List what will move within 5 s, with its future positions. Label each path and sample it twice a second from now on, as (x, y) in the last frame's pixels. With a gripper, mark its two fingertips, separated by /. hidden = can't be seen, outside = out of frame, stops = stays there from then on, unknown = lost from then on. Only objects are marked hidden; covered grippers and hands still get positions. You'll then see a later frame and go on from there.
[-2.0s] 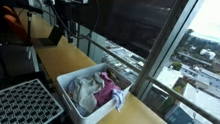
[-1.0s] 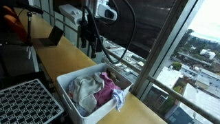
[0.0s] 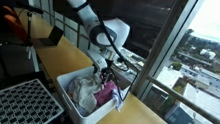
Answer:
light grey towel: (87, 91) (78, 96) (72, 92) (71, 72) (72, 42) (66, 20) (62, 1) (60, 7) (58, 29) (56, 46) (60, 47)
bright pink garment: (106, 89) (100, 89) (95, 86) (92, 69) (89, 43) (82, 23) (76, 5) (72, 12) (70, 34) (68, 50) (71, 52)
lavender patterned garment: (98, 97) (101, 99) (100, 100) (96, 92) (92, 79) (80, 55) (68, 33) (63, 34) (65, 50) (63, 60) (64, 60)
brown plush toy: (111, 76) (108, 75) (105, 75) (102, 75) (98, 75) (95, 77) (92, 78) stops
gripper: (102, 84)/(95, 74) (83, 95)/(78, 86) (74, 93)/(72, 89) (73, 72)/(73, 72) (77, 40)/(77, 40) (70, 11)/(70, 11) outside (63, 3)/(63, 3) (64, 28)/(64, 28) (63, 44)/(63, 44) (67, 43)/(66, 42)

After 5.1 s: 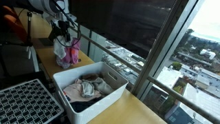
light grey towel: (60, 47) (65, 59) (66, 61) stops
bright pink garment: (72, 52) (78, 61) (79, 63) stops
off-white cloth: (103, 86) (103, 86) (103, 86) (103, 86) (103, 86) (104, 87) (104, 87) (104, 88) (107, 83) (110, 67) (105, 43)
gripper: (68, 43)/(66, 42) (71, 41)/(68, 37) (79, 46)/(76, 41) (87, 50)/(84, 44) (91, 56)/(88, 50) (103, 70)/(99, 63) (105, 88)/(102, 79) (102, 96)/(101, 89) (105, 89)/(104, 86) (110, 70)/(110, 69) (104, 43)/(104, 43)

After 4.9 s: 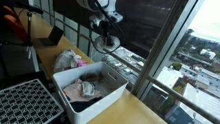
off-white cloth: (107, 43) (89, 41) (80, 54) (78, 61) (78, 61) (78, 61) hidden hidden hidden hidden (78, 61)
pale pink printed shirt: (80, 92) (80, 92) (80, 92) (80, 92) (80, 92) (80, 92) (80, 93) (79, 93) (82, 92) (86, 88) (95, 77)
small grey cloth: (88, 89) (88, 89) (88, 89) (88, 89) (88, 89) (88, 89) (88, 91) (88, 93) (90, 91) (93, 86) (101, 73)
navy garment: (85, 103) (85, 103) (85, 103) (85, 103) (85, 103) (85, 103) (85, 104) (85, 104) (85, 103) (87, 100) (97, 90)
gripper: (106, 46)/(106, 45) (90, 42)/(90, 42) (83, 52)/(82, 50) (86, 52)/(84, 48) (97, 65)/(96, 60) (91, 83)/(92, 76) (81, 97)/(83, 89) (81, 103)/(83, 94) (83, 99)/(84, 94) (87, 93)/(87, 93) (98, 78)/(98, 78)

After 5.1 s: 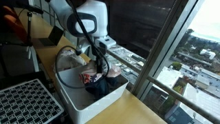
pale pink printed shirt: (98, 72) (98, 38) (89, 13) (82, 22) (78, 48) (72, 56) (72, 57) (71, 58) (66, 62) (62, 62) (62, 62)
small grey cloth: (104, 68) (105, 30) (97, 4) (90, 14) (86, 43) (83, 53) (82, 54) (80, 54) (72, 59) hidden (53, 87)
navy garment: (100, 86) (99, 61) (93, 35) (85, 40) (81, 58) (79, 62) (78, 63) (77, 64) (74, 64) (71, 62) (71, 62)
gripper: (100, 72)/(100, 72) (101, 38)/(101, 38) (92, 8)/(92, 8) (86, 23)/(86, 23) (81, 49)/(81, 49) (78, 58)/(77, 58) (83, 51)/(81, 49) (96, 49)/(92, 46) (99, 73)/(97, 66) (101, 84)/(99, 77) (98, 87)/(96, 80)

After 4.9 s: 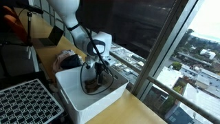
brown plush toy: (96, 83) (96, 83) (98, 84) (102, 78) (104, 59) (90, 45) (73, 43) (71, 50) (72, 53) stops
gripper: (98, 86)/(97, 79) (97, 89)/(96, 83) (97, 90)/(97, 88) (106, 87)/(106, 87) (113, 68)/(113, 68) (90, 46)/(90, 46) (72, 44)/(72, 44) (71, 56)/(71, 55) (73, 54)/(71, 51) (75, 51)/(72, 47) (76, 51)/(72, 47)

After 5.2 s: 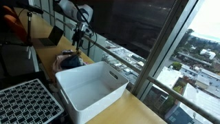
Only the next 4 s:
pale pink printed shirt: (62, 63) (62, 63) (62, 63) (61, 64) (61, 65) (63, 65) (62, 62) (60, 55) (57, 47)
navy garment: (71, 62) (71, 62) (71, 62) (70, 65) (70, 67) (71, 68) (71, 65) (72, 57) (73, 49)
gripper: (77, 50)/(73, 46) (79, 51)/(74, 48) (76, 55)/(71, 52) (70, 64)/(65, 61) (71, 74)/(66, 70) (71, 73)/(69, 71) (69, 66)/(69, 65) (69, 53)/(68, 52) (71, 38)/(70, 38)

